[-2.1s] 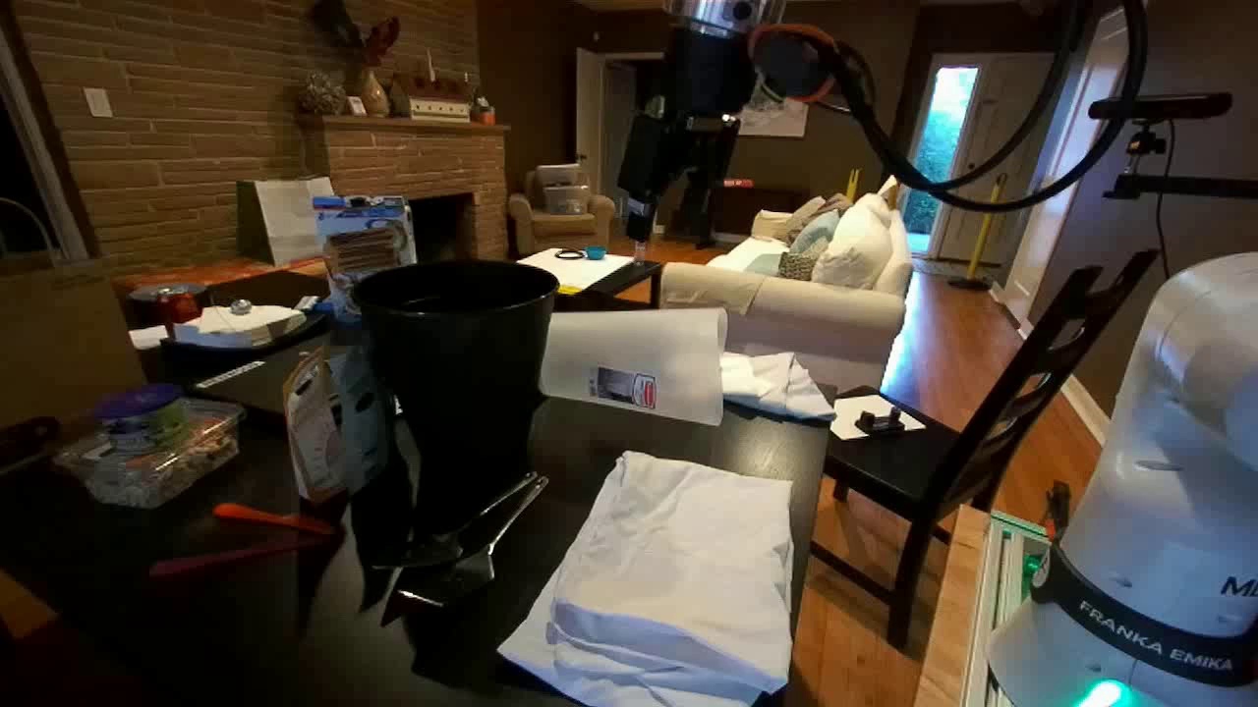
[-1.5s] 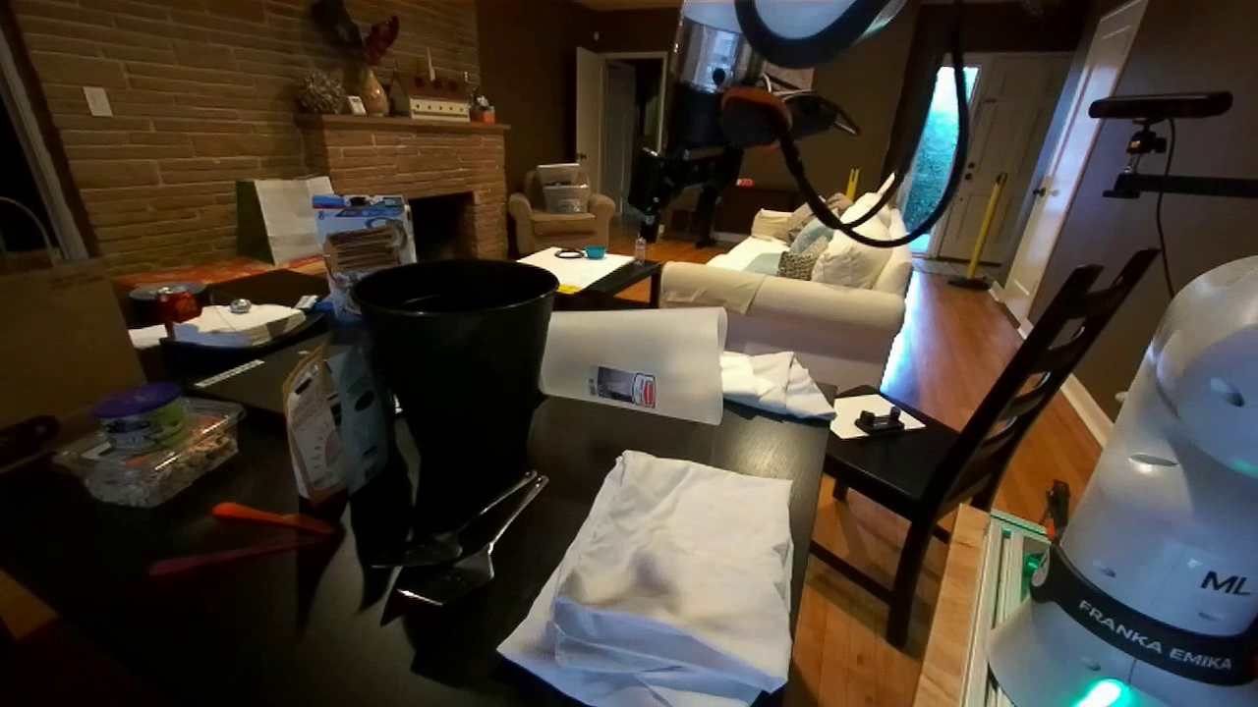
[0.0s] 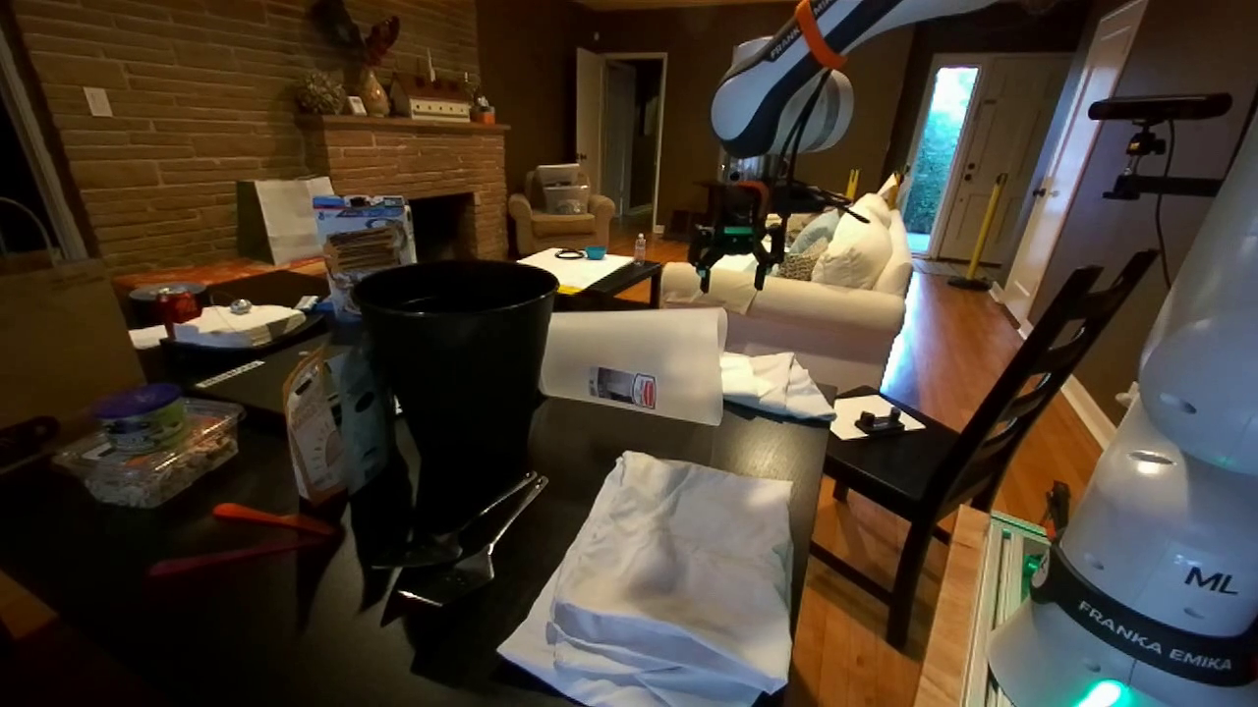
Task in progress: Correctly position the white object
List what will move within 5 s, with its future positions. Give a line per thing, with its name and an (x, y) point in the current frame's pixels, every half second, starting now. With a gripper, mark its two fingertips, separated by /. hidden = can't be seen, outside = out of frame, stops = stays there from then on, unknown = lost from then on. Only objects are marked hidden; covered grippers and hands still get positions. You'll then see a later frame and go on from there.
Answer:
gripper: (757, 287)/(708, 290) (764, 294)/(713, 286) (783, 307)/(733, 287) (784, 325)/(738, 298) (782, 335)/(736, 308) (758, 337)/(718, 305) (737, 339)/(705, 301) (721, 334)/(695, 294) (706, 328)/(689, 301) (698, 322)/(694, 316) (691, 301)/(689, 297)

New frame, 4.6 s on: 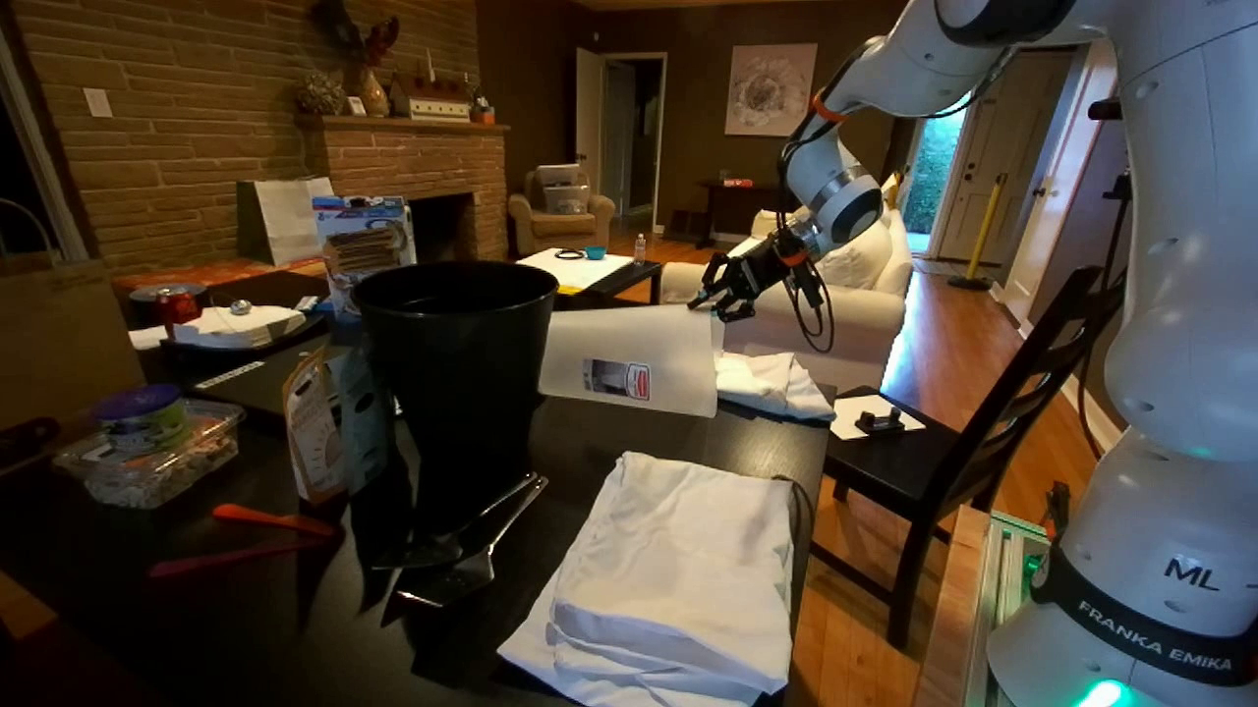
translucent white plastic bin: (629, 357) (636, 351) (643, 344) (654, 334) (663, 324) (669, 316) (670, 310) (669, 308) (662, 309) (652, 311) (641, 312)
gripper: (696, 317)/(693, 312) (691, 300)/(688, 296) (695, 289)/(692, 285) (702, 279)/(698, 276) (701, 265)/(698, 263) (701, 255)/(698, 254) (703, 252)/(701, 252) (706, 256)/(705, 256) (698, 253)/(697, 253) (674, 253)/(673, 254) (666, 254)/(665, 254)

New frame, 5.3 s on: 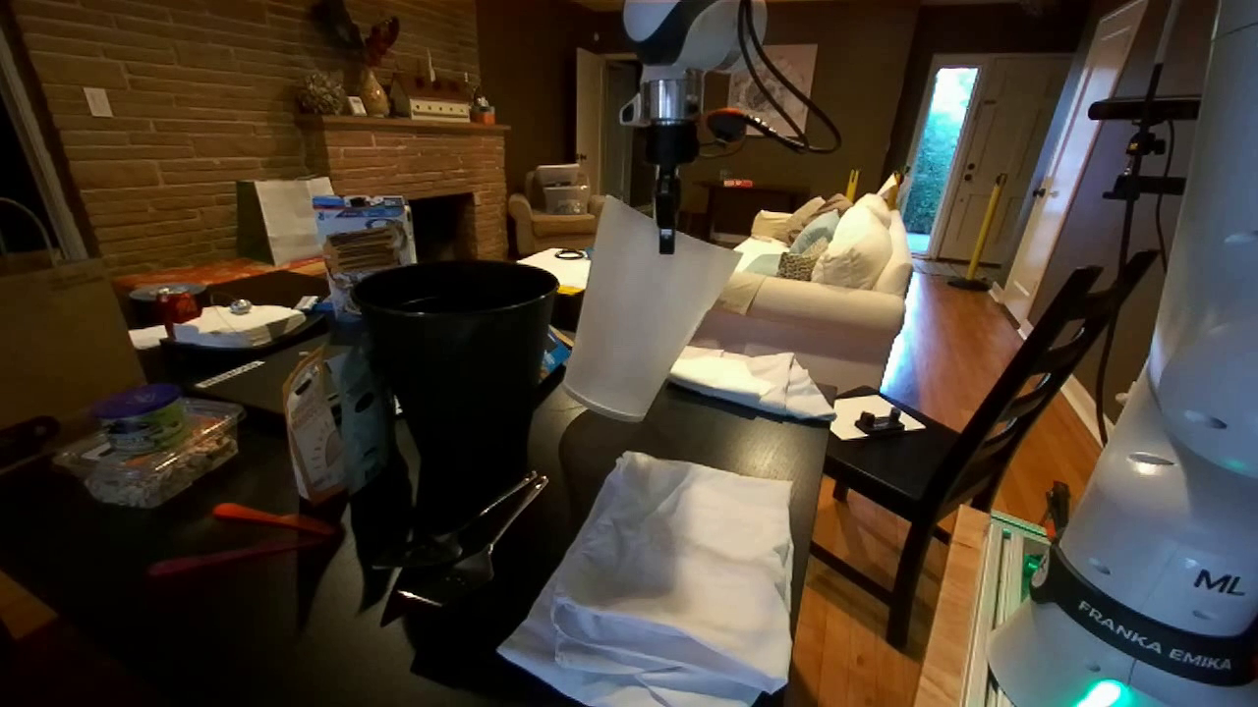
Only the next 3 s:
translucent white plastic bin: (643, 312) (680, 316) stops
gripper: (670, 251)/(670, 252) (687, 243)/(687, 245) (682, 247)/(683, 249) (685, 250)/(686, 253) (688, 229)/(691, 241) (680, 166)/(681, 185) (674, 107)/(671, 128)

